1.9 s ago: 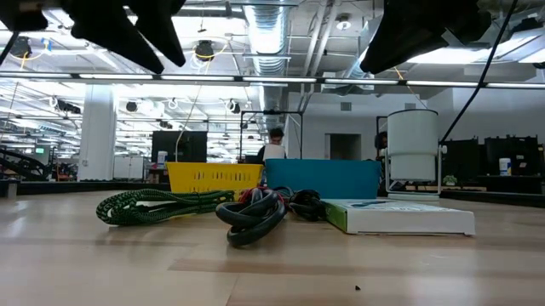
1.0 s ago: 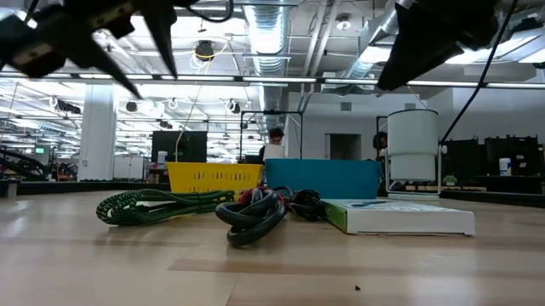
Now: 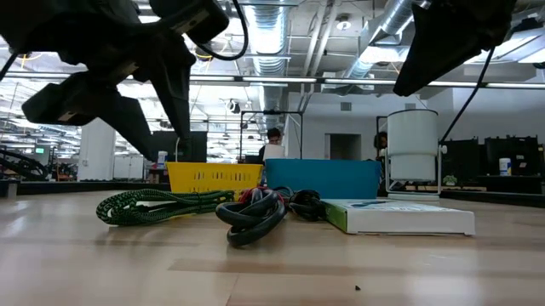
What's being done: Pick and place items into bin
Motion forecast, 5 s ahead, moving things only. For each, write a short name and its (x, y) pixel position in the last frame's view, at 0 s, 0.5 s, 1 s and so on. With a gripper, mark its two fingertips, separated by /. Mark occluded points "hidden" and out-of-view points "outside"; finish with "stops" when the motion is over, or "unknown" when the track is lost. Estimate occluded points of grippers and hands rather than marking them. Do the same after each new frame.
green braided cord bundle: (162, 207) (162, 207) (162, 207) (162, 205) (221, 136) (216, 129) (215, 126) (224, 140) (206, 172) stops
robot's left gripper: (181, 139)/(154, 157) (190, 158)/(162, 173) (189, 193)/(162, 206) (176, 214)/(174, 215) (226, 139)/(225, 139) (219, 107)/(218, 108) (218, 129)/(217, 129) (222, 138)/(220, 140) (224, 137)/(219, 142) (220, 104)/(217, 106) (225, 3)/(224, 1)
robot's right gripper: (398, 93)/(402, 94) (398, 93)/(402, 94) (398, 93)/(402, 94) (398, 93)/(402, 94) (398, 93)/(402, 94) (398, 93)/(402, 94) (398, 93)/(402, 94) (398, 93)/(402, 94) (398, 93)/(402, 94) (398, 93)/(402, 94) (382, 81)/(388, 85)

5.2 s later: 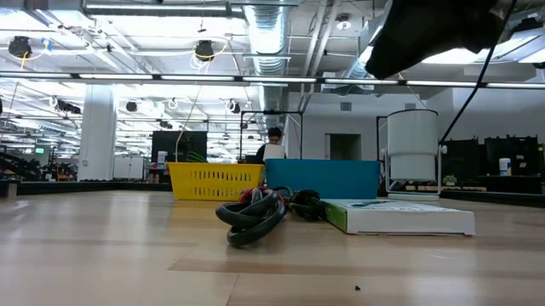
thin black cable bundle: (301, 204) (301, 204) (301, 204) (304, 200) (292, 166) (226, 88) (231, 94) (232, 98) (231, 103) (228, 112) (225, 125)
flat white cardboard box: (395, 216) (395, 216) (397, 216) (407, 216) (433, 217) stops
robot's left gripper: outside (155, 11)/(152, 8) (138, 14)/(134, 10) (122, 9)/(117, 5) (118, 8)/(112, 4) stops
robot's right gripper: (369, 72)/(376, 76) (324, 93)/(331, 97) (285, 160)/(297, 163) (268, 214)/(290, 214) (260, 168)/(266, 170) (204, 80)/(209, 83) (219, 94)/(223, 96) (219, 95)/(223, 96) (219, 95)/(226, 97) stops

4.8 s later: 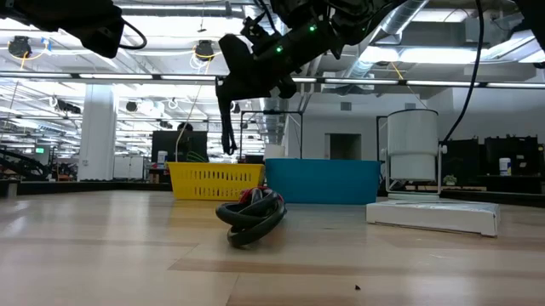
thin black cable bundle: (227, 117) (223, 137) (219, 157) (217, 169) stops
black cable with red strap: (251, 216) (251, 216) (251, 216) (251, 216) (251, 216) (251, 216) (97, 220) stops
robot's left gripper: (118, 11)/(112, 6) (118, 11)/(112, 6) (117, 12)/(111, 8) (117, 12)/(111, 8) (117, 14)/(111, 9) (117, 15)/(111, 11) (117, 17)/(111, 12) (117, 18)/(111, 13) outside (130, 11)/(123, 6) (173, 74)/(148, 74)
robot's right gripper: (218, 95)/(227, 98) (217, 95)/(228, 99) (219, 107)/(229, 111) (222, 98)/(240, 117) (245, 103)/(274, 133) (234, 139)/(271, 173) (227, 214)/(270, 244) (157, 139)/(205, 183) (112, 22)/(143, 64) outside outside

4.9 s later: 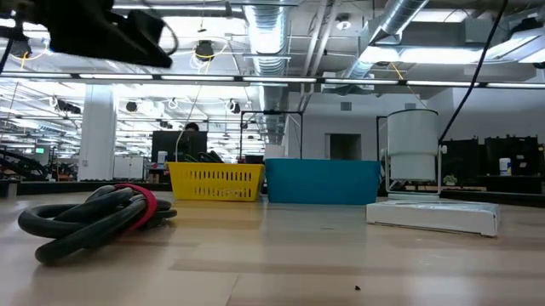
black cable with red strap: (97, 220) (97, 220) (97, 220) (97, 220) (124, 223) (163, 201) (197, 100) (206, 114) (215, 128) (215, 149) (217, 173)
robot's left gripper: (169, 63)/(148, 60) (125, 101)/(60, 102) (163, 155)/(107, 172) (147, 170)/(89, 184) (140, 211)/(92, 224) (132, 189)/(126, 190) (172, 93)/(170, 94) (190, 110)/(189, 111) (194, 123)/(192, 124) (193, 127)/(189, 128) (198, 126)/(190, 129)
robot's right gripper: outside (364, 20)/(366, 24) (396, 32)/(396, 33) stops

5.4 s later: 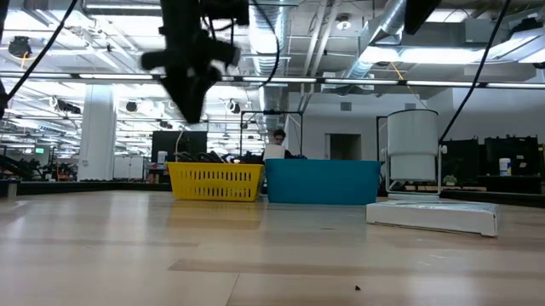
flat white cardboard box: (433, 217) (433, 217) (433, 217) (433, 217) (433, 217) (432, 217) (430, 218) (427, 218) (414, 222) (411, 222) (405, 223)
robot's left gripper: (194, 123)/(186, 124) (268, 57)/(271, 51) (246, 65)/(246, 55) (227, 63)/(226, 51) (226, 68)/(223, 58) (223, 74)/(219, 65) (223, 73)/(219, 64) (223, 75)/(218, 66) (186, 101)/(161, 88) (223, 226)/(200, 232) (272, 228)/(264, 239)
robot's right gripper: (409, 31)/(410, 34) outside (416, 14)/(420, 14) (436, 112)/(444, 116) (442, 149)/(450, 153) (490, 187)/(496, 184) (465, 197)/(470, 191) (467, 210)/(471, 206) (458, 208)/(462, 207) (458, 208)/(462, 207) (447, 203)/(452, 205)

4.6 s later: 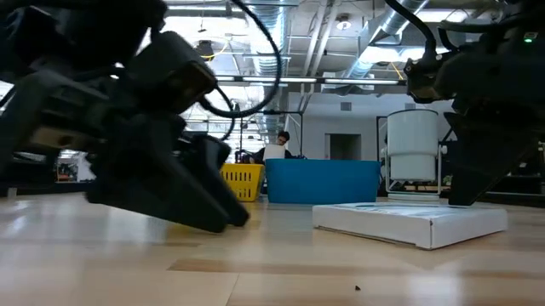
flat white cardboard box: (410, 222) (404, 223) (399, 224) (405, 224) (414, 224) (438, 226) (462, 227) (482, 229) (487, 229) stops
robot's left gripper: (243, 226)/(224, 232) (272, 227)/(265, 238) (279, 226)/(272, 235) (284, 222)/(276, 230) (303, 202)/(295, 204) (302, 210)/(297, 217) (303, 213)/(298, 219) (365, 272)/(367, 285) (364, 274)/(366, 283) (365, 274)/(367, 281) (366, 271)/(368, 279)
robot's right gripper: (457, 207)/(462, 207) (446, 203)/(451, 204) (417, 194)/(424, 198) (442, 206)/(448, 208) (454, 210)/(460, 212) (448, 208)/(453, 212) (424, 200)/(430, 205) (392, 193)/(399, 199) (445, 190)/(447, 190) outside (541, 233)/(543, 232)

